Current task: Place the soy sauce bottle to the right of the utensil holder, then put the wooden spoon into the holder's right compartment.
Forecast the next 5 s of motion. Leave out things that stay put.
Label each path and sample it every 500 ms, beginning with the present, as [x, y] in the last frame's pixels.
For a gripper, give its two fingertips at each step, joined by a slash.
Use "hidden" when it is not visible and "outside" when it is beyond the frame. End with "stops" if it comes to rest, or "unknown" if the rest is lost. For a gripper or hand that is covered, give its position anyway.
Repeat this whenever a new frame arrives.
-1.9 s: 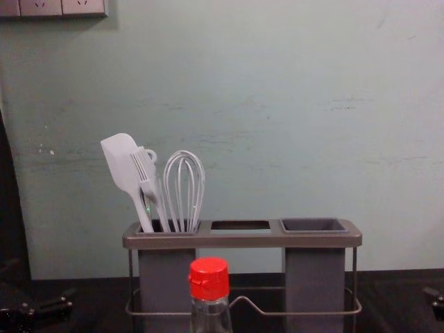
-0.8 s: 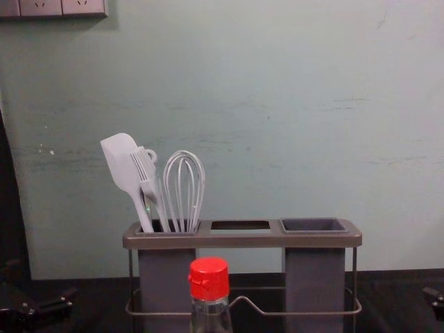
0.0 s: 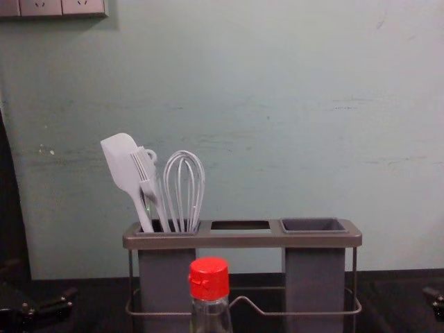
robot's right gripper: [429, 296]/outside [429, 296]/outside [436, 283]/outside [442, 256]/outside [404, 264]/outside [307, 300]/[340, 259] [230, 314]/[266, 269] [195, 322]/[233, 271] [178, 308]/[219, 261] [171, 304]/[213, 259] [176, 299]/[208, 264]

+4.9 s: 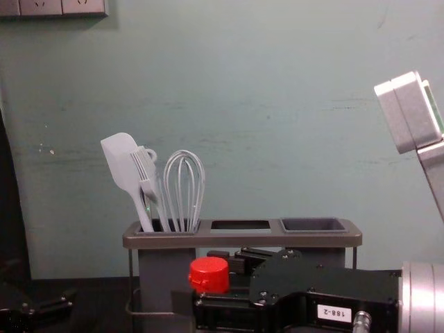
soy sauce bottle with red cap: [210, 298] [211, 295] [212, 291] [313, 287] [401, 284] [442, 289] [440, 284] [423, 277] [405, 275] [391, 274] [391, 273]
robot's right gripper: [174, 301]/[210, 262] [186, 290]/[202, 271] [183, 278]/[200, 260] [228, 249]/[244, 232] [389, 251]/[401, 235] outside outside [405, 216]/[418, 208] [385, 227]/[398, 218] [372, 224]/[384, 216] [370, 223]/[383, 215]

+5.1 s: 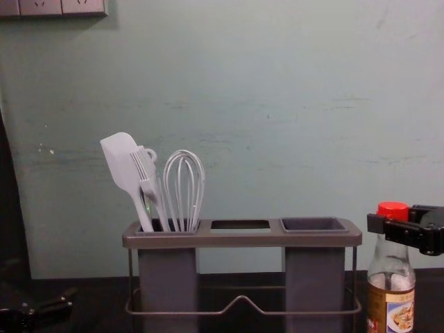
robot's right gripper: [371, 222]/[384, 214] [372, 225]/[386, 217] [367, 226]/[389, 214] [362, 230]/[396, 211] [362, 230]/[396, 211] [377, 200]/[412, 178] [401, 167]/[439, 141] [374, 187]/[405, 151] [316, 325]/[350, 282] outside outside

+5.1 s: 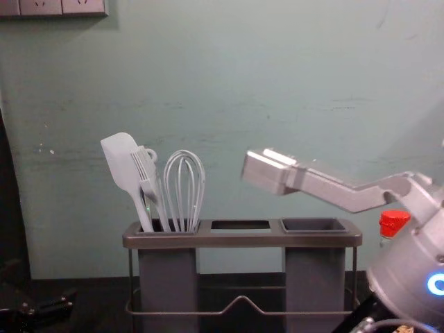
wooden spoon: hidden hidden hidden hidden hidden hidden hidden hidden [283, 288] [320, 205] [331, 120]
robot's right gripper: outside outside outside outside outside outside outside outside [242, 294]/[284, 260] [265, 164]/[308, 137] [285, 65]/[327, 46]

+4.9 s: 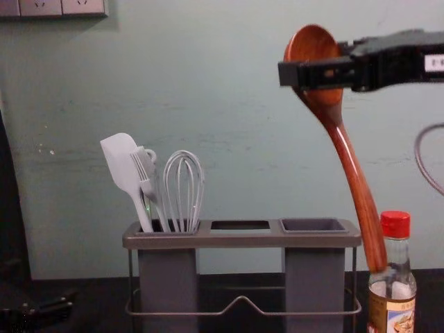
wooden spoon: [334, 128] [318, 90] [309, 105] [301, 121] [298, 137] [298, 153] [308, 157] [311, 180] [309, 189] [307, 198] [305, 202]
robot's right gripper: [285, 73]/[327, 52] [276, 45]/[316, 27] [270, 66]/[308, 46] [260, 77]/[297, 57] [255, 106]/[292, 85] [265, 119]/[302, 99] [281, 128]/[319, 107] [284, 154]/[321, 132] [283, 169]/[320, 147] [281, 184]/[317, 161] [281, 186]/[317, 163]

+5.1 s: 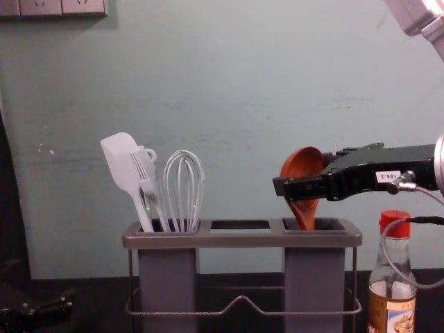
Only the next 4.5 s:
wooden spoon: [305, 203] [288, 203] stops
robot's right gripper: [280, 187]/[318, 162] [278, 187]/[321, 161] [283, 189]/[328, 159] [286, 171]/[335, 135] [301, 161]/[354, 120] [343, 204]/[403, 160] [394, 303]/outside [414, 331]/outside stops

